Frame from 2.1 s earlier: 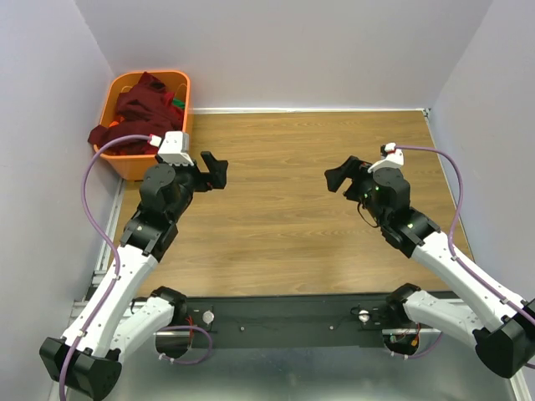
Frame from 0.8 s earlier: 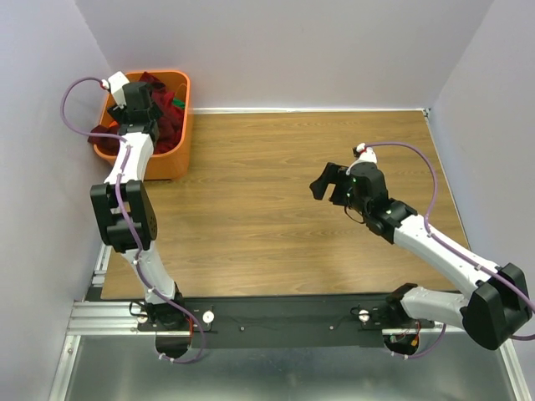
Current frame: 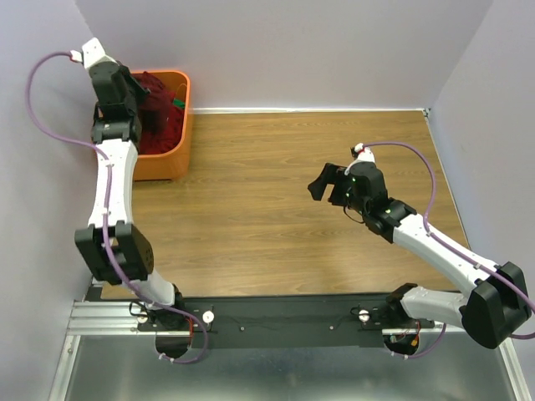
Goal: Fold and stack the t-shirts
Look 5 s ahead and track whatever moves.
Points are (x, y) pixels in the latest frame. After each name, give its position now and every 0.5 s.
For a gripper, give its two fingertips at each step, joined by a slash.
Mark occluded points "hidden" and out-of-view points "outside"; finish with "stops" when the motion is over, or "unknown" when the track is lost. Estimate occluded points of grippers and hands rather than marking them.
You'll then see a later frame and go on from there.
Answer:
maroon t-shirt: (144, 113) (185, 96) (264, 173) (271, 202) (271, 202) (271, 202) (271, 202) (271, 202) (271, 202) (271, 202) (272, 168)
robot's left gripper: (134, 80)/(134, 80) (172, 28)/(172, 28) (243, 89)/(256, 90) (237, 156)/(244, 155) (245, 224)/(248, 223) (253, 249)/(256, 249) (246, 251)/(252, 249) (244, 254)/(251, 252) (247, 253)/(249, 253) (250, 249)/(250, 249) (223, 165)/(223, 165)
robot's right gripper: (311, 186)/(333, 189) (309, 170)/(332, 174) (311, 170)/(334, 173) (311, 197)/(332, 200) (275, 191)/(295, 190) (254, 182)/(273, 179) (247, 188)/(267, 182) (247, 189)/(266, 182) (243, 191)/(262, 184) (261, 178)/(261, 178) (310, 119)/(310, 119)

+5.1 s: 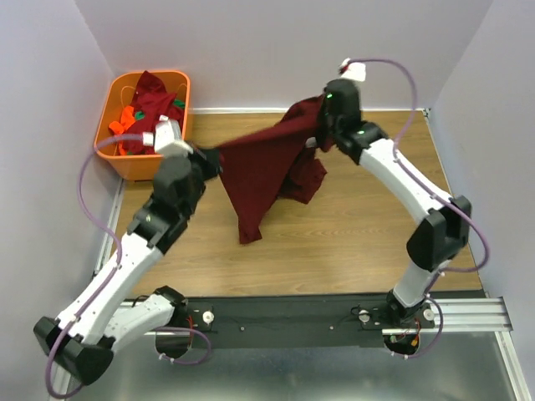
maroon t-shirt: (272, 164) (291, 121) (292, 136) (283, 165) (283, 165) (283, 164) (288, 161) (300, 158) (291, 140) (289, 141) (296, 164)
robot's left gripper: (215, 147)/(215, 147) (207, 24)/(207, 24) (202, 160)/(202, 160) (201, 180)/(201, 180) (201, 179)/(201, 179) (200, 174)/(200, 174) (171, 135)/(171, 135) (154, 90)/(154, 90) (179, 66)/(179, 66) (194, 143)/(194, 143) (211, 207)/(211, 207)
robot's right gripper: (323, 106)/(323, 106) (364, 7)/(364, 7) (337, 170)/(353, 179) (345, 192)/(361, 202) (341, 197)/(349, 203) (348, 192)/(348, 192) (396, 132)/(396, 132) (421, 83)/(421, 83) (403, 73)/(403, 73) (387, 153)/(397, 159) (356, 215)/(369, 223)

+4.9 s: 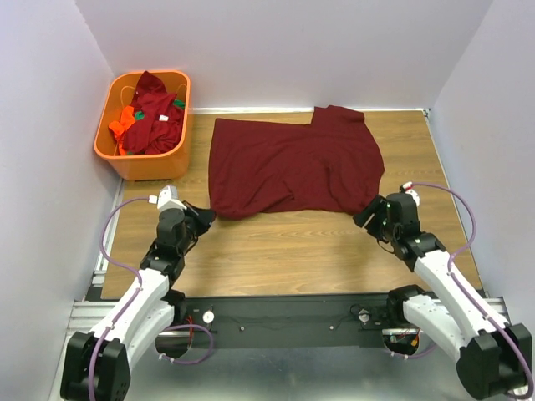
robot's left gripper: (211, 209)/(211, 209) (212, 203)/(212, 203) (212, 202)/(212, 202) (213, 201)/(213, 201) (211, 200)/(211, 200) (207, 204)/(207, 204) (204, 211)/(207, 208) (201, 214)/(206, 211) (197, 229)/(204, 223) (192, 230)/(200, 222) (196, 223)/(196, 223)
robot's right gripper: (356, 216)/(370, 225) (340, 179)/(352, 185) (324, 187)/(336, 189) (335, 191)/(340, 192) (355, 184)/(355, 184) (377, 202)/(386, 207) (362, 204)/(374, 210) (358, 197)/(367, 201) (360, 184)/(360, 184) (359, 186)/(361, 187) (358, 190)/(366, 195)

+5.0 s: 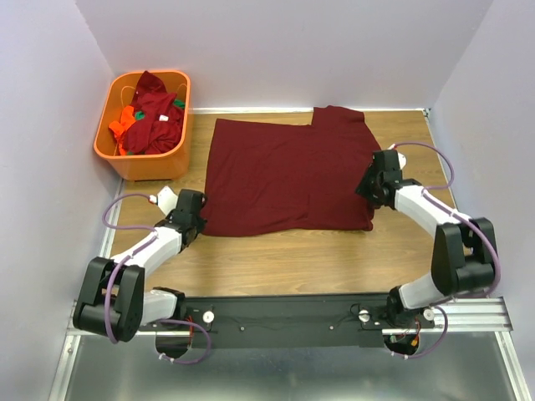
maroon t-shirt: (294, 174) (294, 174) (295, 174) (296, 175) (298, 178) (297, 183) (295, 188) (294, 189) (294, 189) (293, 192) (294, 195)
robot's left gripper: (196, 223)/(196, 223) (199, 207)/(199, 207) (199, 203)/(199, 203) (199, 199)/(199, 199) (201, 186)/(201, 186) (179, 173)/(179, 173) (181, 172)/(181, 172) (182, 172)/(182, 172) (182, 172)/(182, 172) (184, 184)/(184, 184) (189, 207)/(189, 207)
robot's right gripper: (358, 190)/(366, 195) (359, 192)/(363, 194) (363, 191)/(363, 191) (352, 216)/(352, 216) (349, 258)/(349, 258) (353, 257)/(362, 263) (362, 241)/(365, 244) (357, 241)/(362, 246) (343, 248)/(348, 252) (355, 239)/(355, 239) (365, 244)/(367, 245)

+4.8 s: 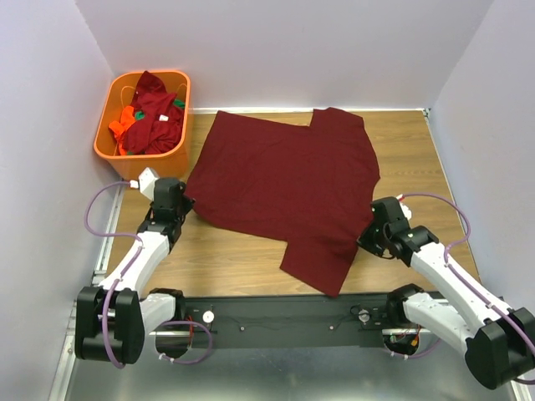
maroon t-shirt: (293, 193) (295, 196) (295, 196) (295, 196) (295, 196) (295, 195) (295, 187) (294, 176) (293, 172) stops
robot's left gripper: (186, 197)/(186, 197) (191, 205)/(191, 205) (192, 208)/(192, 208) (193, 209)/(193, 209) (193, 207)/(193, 207) (193, 208)/(193, 208) (195, 193)/(195, 193) (202, 181)/(202, 181) (205, 167)/(205, 167) stops
robot's right gripper: (358, 242)/(358, 242) (374, 234)/(375, 235) (363, 258)/(367, 261) (340, 265)/(346, 268) (316, 291)/(330, 291) (330, 290)/(330, 290) (335, 253)/(335, 253) (349, 203)/(349, 203) (347, 178)/(347, 178) (357, 178)/(357, 178) (362, 184)/(362, 184)

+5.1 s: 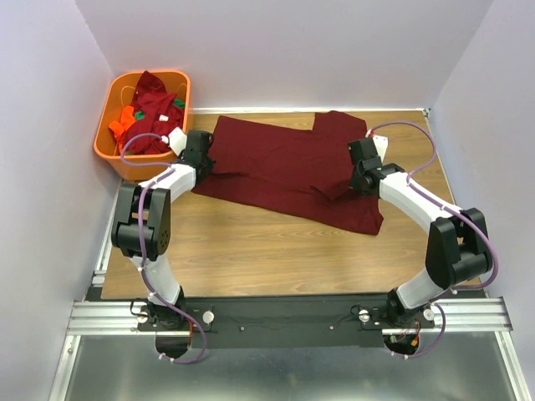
maroon t-shirt: (293, 171) (293, 171) (293, 171) (293, 171) (293, 171) (293, 171) (297, 169) (304, 169) (306, 170) (306, 170) (298, 179)
robot's left gripper: (205, 166)/(205, 166) (205, 163)/(216, 154) (209, 179)/(220, 172) (201, 190)/(209, 183) (190, 189)/(197, 183) (192, 182)/(192, 182) (194, 187)/(194, 187) (202, 204)/(204, 202) (209, 207)/(217, 200) (213, 201)/(213, 201) (203, 215)/(203, 215)
robot's right gripper: (362, 183)/(362, 183) (359, 180)/(362, 181) (343, 169)/(361, 176) (351, 191)/(367, 200) (352, 212)/(365, 225) (363, 222)/(374, 235) (383, 221)/(383, 221) (394, 217)/(394, 217) (392, 223)/(392, 223) (393, 223)/(393, 223) (391, 228)/(391, 228)

